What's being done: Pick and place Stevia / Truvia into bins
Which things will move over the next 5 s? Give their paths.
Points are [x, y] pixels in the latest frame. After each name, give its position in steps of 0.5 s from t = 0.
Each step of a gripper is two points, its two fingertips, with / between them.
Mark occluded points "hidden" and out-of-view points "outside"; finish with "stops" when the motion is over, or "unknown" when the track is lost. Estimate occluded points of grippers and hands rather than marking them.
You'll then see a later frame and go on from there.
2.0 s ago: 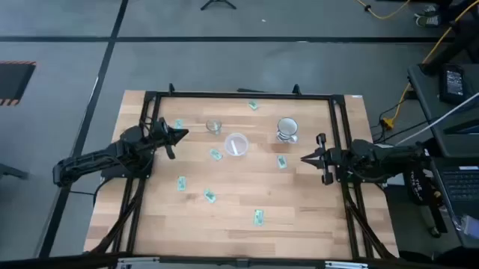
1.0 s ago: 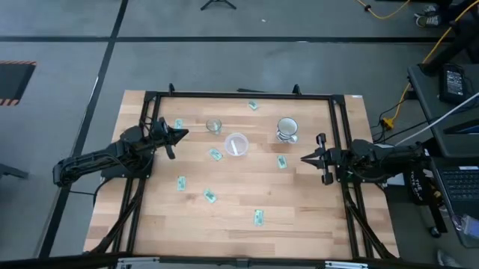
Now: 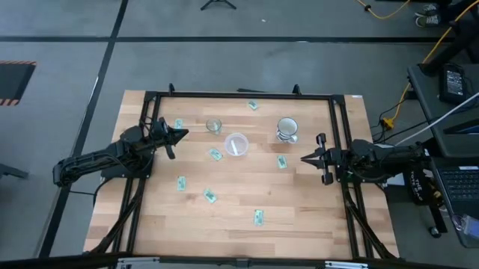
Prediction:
robot's left gripper: [188, 131]/[189, 131] [188, 131]/[189, 131] [188, 131]/[189, 131] [188, 131]/[189, 131] [188, 131]/[189, 131] [188, 131]/[189, 131] [187, 128]/[187, 128] [185, 122]/[185, 122] stops
robot's right gripper: [301, 161]/[301, 159] [301, 161]/[301, 159] [301, 161]/[301, 159] [301, 161]/[301, 159] [301, 161]/[301, 159] [302, 160]/[301, 158] [302, 149]/[303, 148] [300, 152]/[300, 151] [299, 151]/[299, 150] [302, 140]/[302, 139] [302, 138]/[303, 137]

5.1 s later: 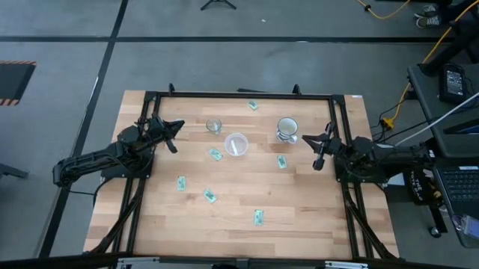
robot's left gripper: [185, 122]/[185, 122] [189, 124]/[189, 124] [194, 119]/[194, 119] [184, 113]/[185, 113] [181, 113]/[186, 117] [176, 117]/[183, 121] [174, 126]/[182, 129] stops
robot's right gripper: [302, 138]/[303, 137] [294, 134]/[294, 132] [285, 131]/[285, 130] [280, 120]/[280, 119] [277, 121]/[277, 120] stops

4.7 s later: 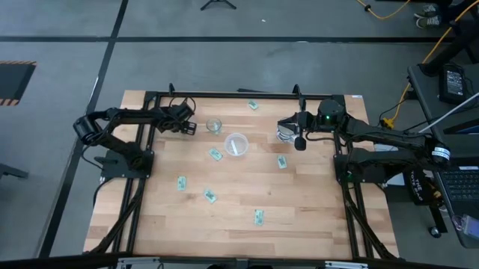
green sweetener packet: hidden hidden hidden hidden hidden hidden [207, 134] [212, 131] [217, 128] hidden hidden
robot's left gripper: [176, 127]/[183, 129] [178, 128]/[182, 130] [181, 129]/[181, 129] [186, 127]/[186, 127] [194, 127]/[194, 127] [205, 131]/[205, 131] [207, 133]/[207, 134] [212, 134]/[212, 134] [216, 125]/[216, 126] [213, 127]/[213, 127] [211, 127]/[211, 127]

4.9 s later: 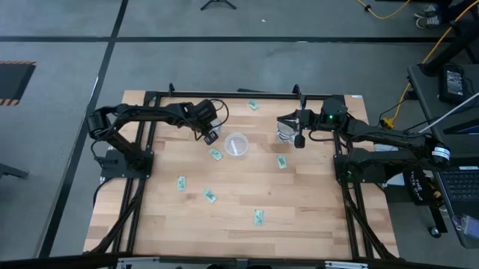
robot's left gripper: [211, 128]/[211, 128] [213, 126]/[213, 126] [214, 122]/[214, 122] [214, 125]/[214, 125] [215, 124]/[215, 124] [214, 122]/[215, 124] [216, 117]/[218, 120] [215, 116]/[216, 118] [217, 117]/[217, 117] [212, 135]/[212, 135] [206, 126]/[206, 126]
robot's right gripper: [277, 120]/[277, 118] [277, 120]/[277, 118] [277, 120]/[277, 118] [277, 120]/[277, 118] [273, 121]/[273, 120] [273, 121]/[273, 120] [273, 121]/[273, 120] [273, 122]/[273, 121] [273, 132]/[273, 131] [272, 138]/[272, 136] [255, 129]/[255, 129]

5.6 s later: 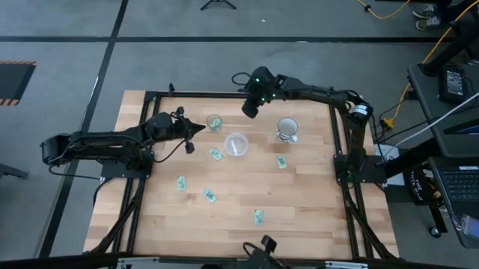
robot's right gripper: [245, 104]/[245, 103] [245, 103]/[247, 100] [250, 105]/[255, 99] [250, 93]/[254, 87] [246, 95]/[250, 90] [245, 98]/[249, 93] [249, 101]/[254, 97] [250, 107]/[254, 102] [251, 108]/[255, 103] [254, 106]/[254, 106] [255, 105]/[255, 105]

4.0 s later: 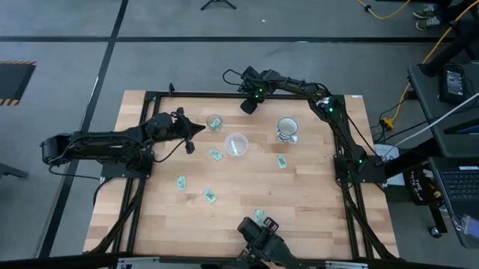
robot's right gripper: [251, 108]/[255, 103] [254, 106]/[254, 106] [255, 105]/[255, 105] [256, 103]/[256, 103] [258, 117]/[258, 117] [253, 133]/[253, 133] [247, 143]/[247, 143] [241, 146]/[241, 146] [237, 143]/[237, 143] stops

